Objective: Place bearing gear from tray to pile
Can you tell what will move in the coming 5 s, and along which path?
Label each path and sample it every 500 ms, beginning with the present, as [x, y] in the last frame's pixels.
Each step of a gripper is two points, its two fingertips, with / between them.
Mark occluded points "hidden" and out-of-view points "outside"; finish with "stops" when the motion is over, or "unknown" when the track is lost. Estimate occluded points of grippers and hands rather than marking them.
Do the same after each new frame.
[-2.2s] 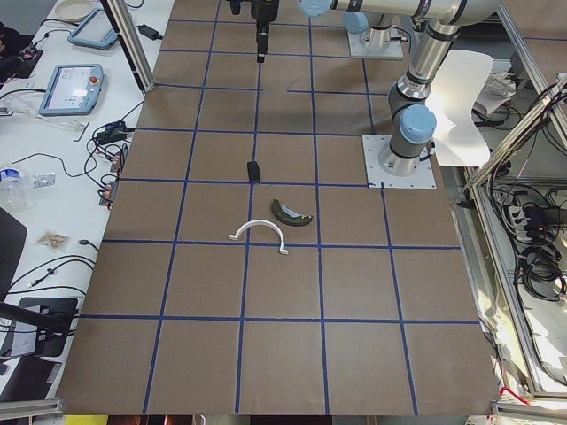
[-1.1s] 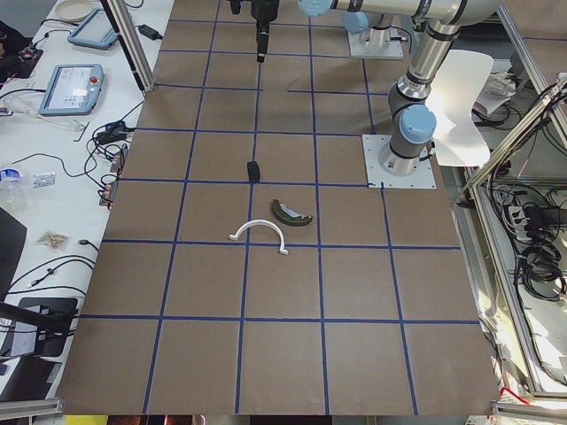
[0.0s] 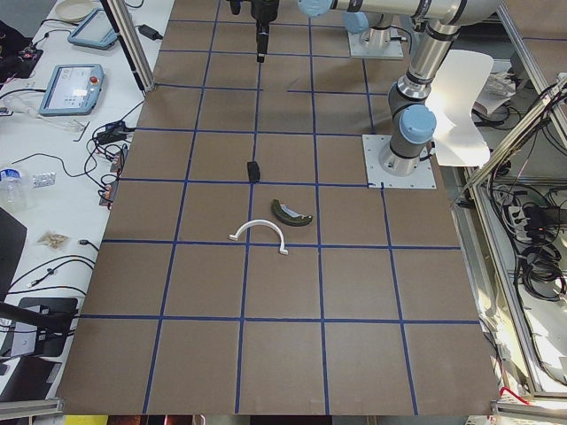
small black bearing gear: hidden hidden hidden hidden hidden [250, 54] [262, 79] [270, 98] stops
robot's left gripper: [260, 62]/[260, 45] [260, 62]/[260, 45] [260, 62]/[260, 45] [260, 62]/[260, 45] [260, 62]/[260, 45] [260, 66]/[260, 49] [262, 75]/[262, 58] [263, 91]/[262, 74] [255, 114]/[254, 97] [262, 127]/[261, 111] [268, 109]/[265, 95]
robot's right gripper: outside outside outside outside [246, 24]/[248, 22] [248, 61]/[250, 58] [260, 86]/[262, 83] [271, 99]/[272, 96] [262, 90]/[268, 79] [253, 42]/[257, 30] [259, 7]/outside

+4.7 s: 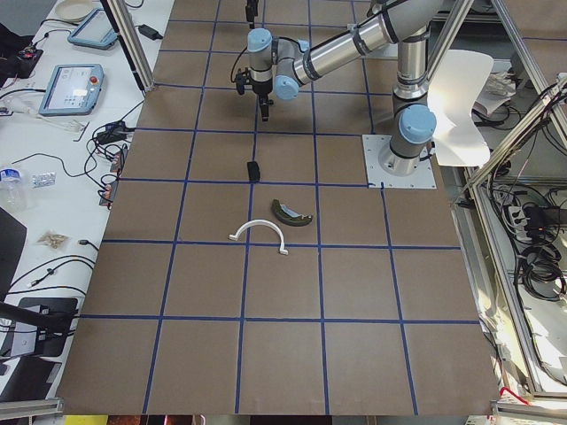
small black bearing gear: [270, 102] [270, 102] [270, 102] [270, 102] [269, 113] [268, 127] [267, 141] [270, 152] [274, 162] [278, 172] [278, 173]
robot's left gripper: [265, 121]/[263, 106] [268, 107]/[265, 93] [271, 108]/[269, 94] [271, 108]/[270, 99] [266, 103]/[265, 100] [255, 113]/[255, 109] [266, 144]/[266, 140] [274, 169]/[275, 164] [275, 175]/[277, 162] [266, 160]/[268, 142] [264, 122]/[266, 104]
robot's right gripper: [254, 29]/[257, 18] outside outside outside outside outside outside outside outside outside outside

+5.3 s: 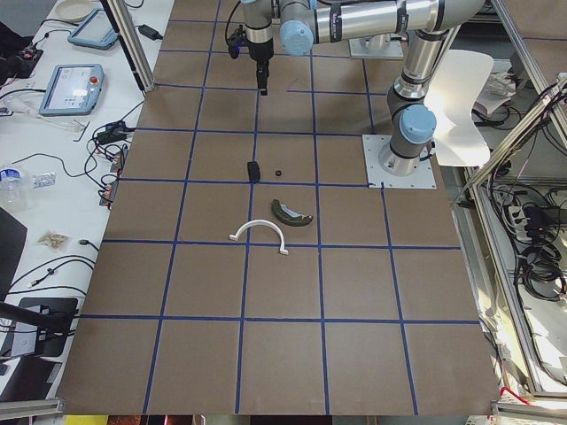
robot's left gripper: [265, 95]/[266, 78] [267, 69]/[269, 51] [270, 64]/[273, 47] [273, 62]/[275, 45] [274, 62]/[276, 45] [274, 66]/[276, 49] [273, 105]/[274, 88] [278, 108]/[278, 92] [281, 106]/[280, 91] [282, 108]/[281, 95] [282, 107]/[282, 99]
robot's right gripper: outside [263, 21]/[264, 19] [265, 56]/[267, 54] [275, 85]/[276, 83] [280, 98]/[282, 95] [269, 90]/[275, 82] [259, 52]/[266, 42] [276, 14]/[280, 3] outside stops

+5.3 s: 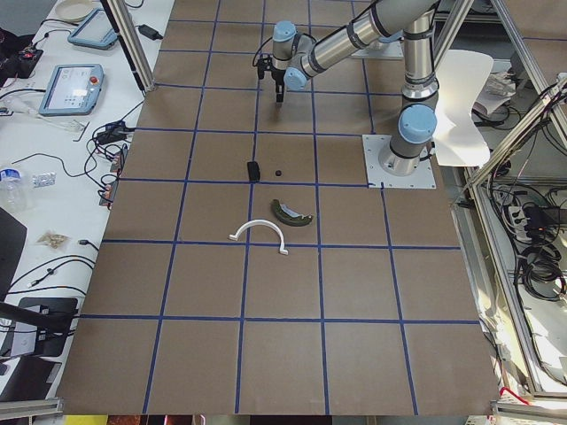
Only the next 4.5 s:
small black bearing gear: [281, 98] [270, 122] [268, 141] [272, 159] [276, 177] stops
robot's left gripper: [279, 104]/[279, 99] [265, 121]/[266, 116] [267, 164]/[268, 158] [273, 182]/[275, 176] [271, 182]/[274, 166] [262, 134]/[267, 115] [274, 79]/[276, 62] [263, 62]/[266, 46] [263, 56]/[266, 39] [274, 57]/[276, 39]

